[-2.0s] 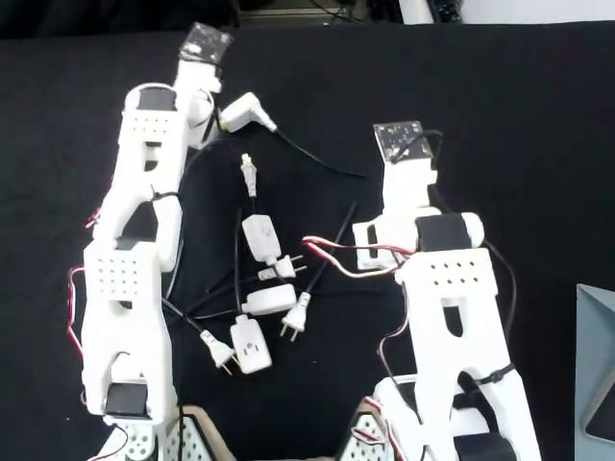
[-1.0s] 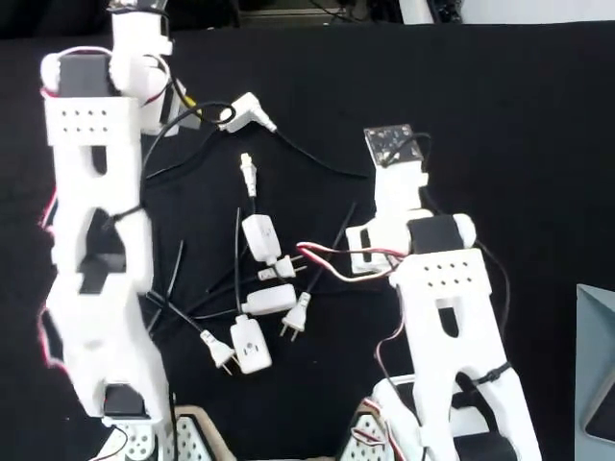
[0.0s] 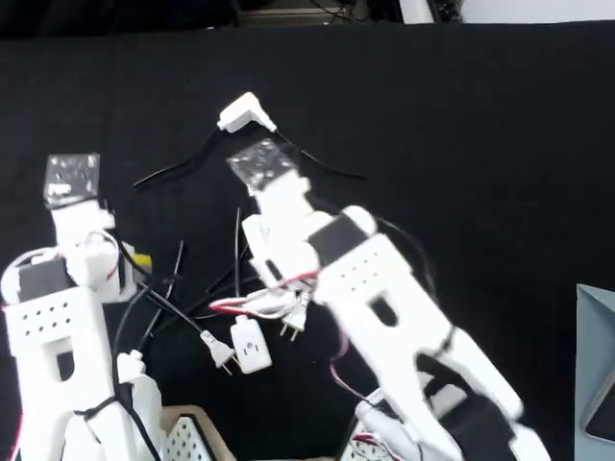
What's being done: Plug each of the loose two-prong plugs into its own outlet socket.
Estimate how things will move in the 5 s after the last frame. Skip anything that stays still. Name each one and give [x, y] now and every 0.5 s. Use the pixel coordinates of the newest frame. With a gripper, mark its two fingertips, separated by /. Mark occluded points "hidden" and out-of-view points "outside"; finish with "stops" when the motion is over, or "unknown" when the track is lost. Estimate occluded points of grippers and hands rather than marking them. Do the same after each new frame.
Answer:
white outlet socket: [261, 238] [261, 238] hidden hidden hidden [213, 238] [203, 245] [199, 247] stops
white two-prong plug: [249, 175] hidden hidden [249, 175] hidden hidden hidden [249, 175] [249, 175] [250, 175] [266, 179]
white two-prong plug: [296, 316] [296, 316] [304, 312] [312, 307] hidden hidden hidden [343, 318] stops
left gripper: [108, 264]/[151, 261] [120, 286]/[161, 282] [119, 285]/[159, 278] [117, 283]/[157, 273] [110, 284]/[149, 272] [103, 285]/[142, 271] stops
right gripper: [283, 233]/[268, 242] [263, 235]/[251, 244] [278, 223]/[264, 232] [292, 211]/[277, 220] [269, 220]/[254, 226] [247, 229]/[230, 232] [253, 210]/[233, 214] [269, 203]/[247, 206] [271, 197]/[248, 200] [265, 189]/[245, 192] [281, 190]/[263, 191]

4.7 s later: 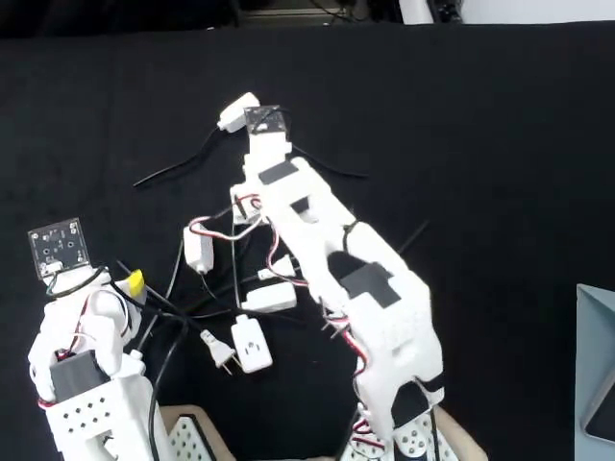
white two-prong plug: [251, 175] [276, 182] [301, 189] [321, 194] hidden hidden hidden hidden hidden hidden hidden
white two-prong plug: [343, 318] [343, 318] [343, 318] [343, 318] [343, 318] [343, 318] [343, 318] [343, 318] [343, 318] [337, 308] [326, 279]
right gripper: [263, 184]/[245, 187] [293, 193]/[276, 194] [324, 202]/[306, 200] [356, 211]/[338, 208] [374, 231]/[359, 233] [378, 248]/[367, 256] [368, 257]/[361, 268] [358, 267]/[356, 280] [350, 270]/[351, 286] [355, 257]/[356, 273] [370, 230]/[366, 245]

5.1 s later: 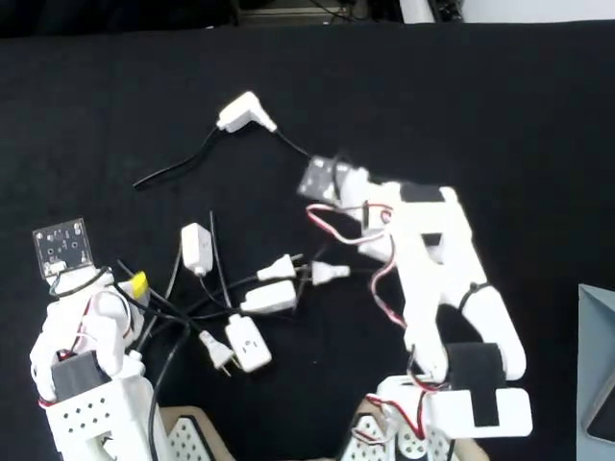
white two-prong plug: hidden hidden hidden hidden hidden hidden hidden [297, 201] [275, 234] [270, 261] [283, 274]
left gripper: [106, 286]/[144, 272] [106, 286]/[144, 272] [106, 286]/[144, 272] [106, 286]/[144, 272] [106, 286]/[144, 272] [106, 286]/[144, 272] [101, 263]/[150, 247] [117, 240]/[174, 228] [164, 226]/[221, 226] [208, 216]/[262, 230] [208, 216]/[263, 230]
right gripper: [372, 226]/[366, 239] [370, 226]/[361, 238] [369, 226]/[357, 237] [369, 228]/[356, 239] [372, 224]/[359, 235] [378, 209]/[365, 219] [342, 194]/[327, 204] [306, 199]/[290, 209] [284, 232]/[269, 243] [275, 255]/[260, 268] [283, 265]/[270, 279]

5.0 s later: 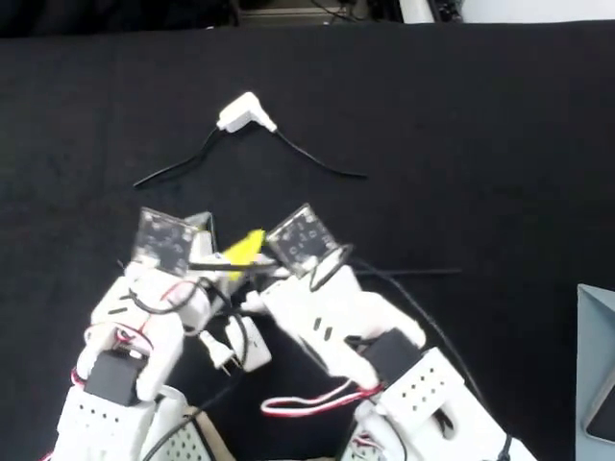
white outlet socket: [198, 248] [198, 248] [198, 248] [198, 248] [230, 240] [229, 243] [229, 243] [225, 241] [222, 239] hidden hidden
white two-prong plug: [283, 274] [318, 249] [333, 242] [335, 242] [335, 242] [340, 238] [348, 232] stops
left gripper: [208, 216]/[263, 230] [118, 235]/[174, 232] [137, 250]/[180, 252] [141, 244]/[177, 243] [190, 227]/[219, 227] [246, 232]/[275, 236] [221, 229]/[246, 229] [221, 236]/[243, 238] [216, 237]/[236, 242] [183, 213]/[198, 219] [135, 199]/[145, 206]
right gripper: [283, 265]/[270, 279] [324, 243]/[311, 254] [340, 237]/[326, 246] [342, 237]/[328, 246] [342, 237]/[328, 246] [347, 234]/[332, 243] [355, 229]/[340, 237] stops

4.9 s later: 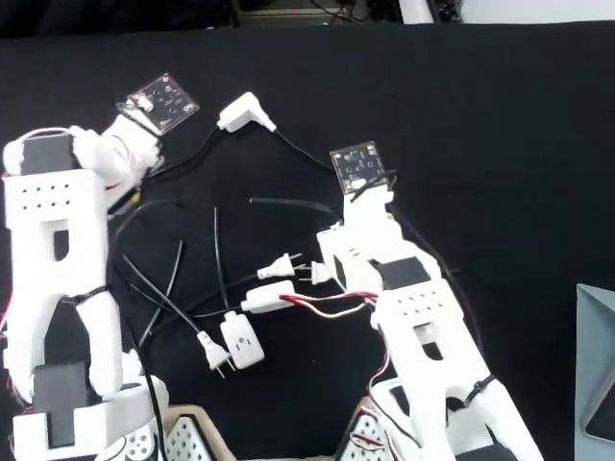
white outlet socket: hidden hidden [238, 252] [243, 262] [247, 271] [249, 275] [249, 275] [242, 265] [231, 250] [230, 250] [210, 252]
left gripper: [129, 191]/[138, 198] [160, 233]/[169, 240] [185, 266]/[195, 274] [188, 268]/[202, 277] [191, 269]/[209, 279] [199, 270]/[220, 283] [221, 262]/[245, 273] [235, 263]/[257, 275] [215, 255]/[239, 267] [200, 261]/[222, 275] [180, 274]/[195, 288]

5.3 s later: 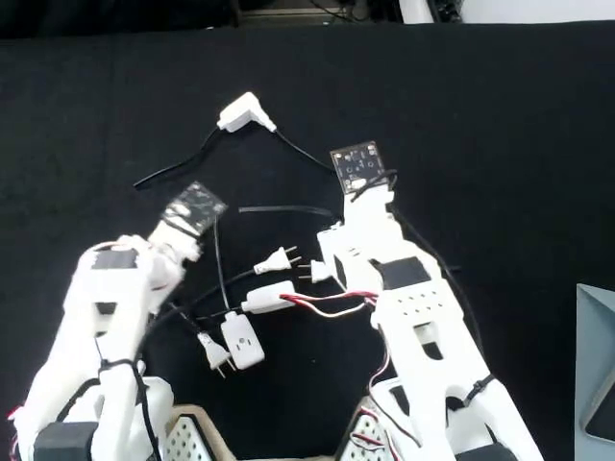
white outlet socket: [180, 255] [175, 247] [170, 239] [184, 242] [197, 244] [203, 262] [200, 264] [199, 264] [200, 263] [204, 265] [203, 261]
left gripper: [163, 271]/[174, 281] [163, 256]/[180, 265] [163, 242]/[186, 248] [176, 245]/[199, 252] [190, 247]/[211, 256] [194, 269]/[216, 280] [182, 270]/[203, 278] [182, 268]/[201, 276] [191, 266]/[208, 276] [196, 265]/[209, 277] [189, 261]/[202, 272]

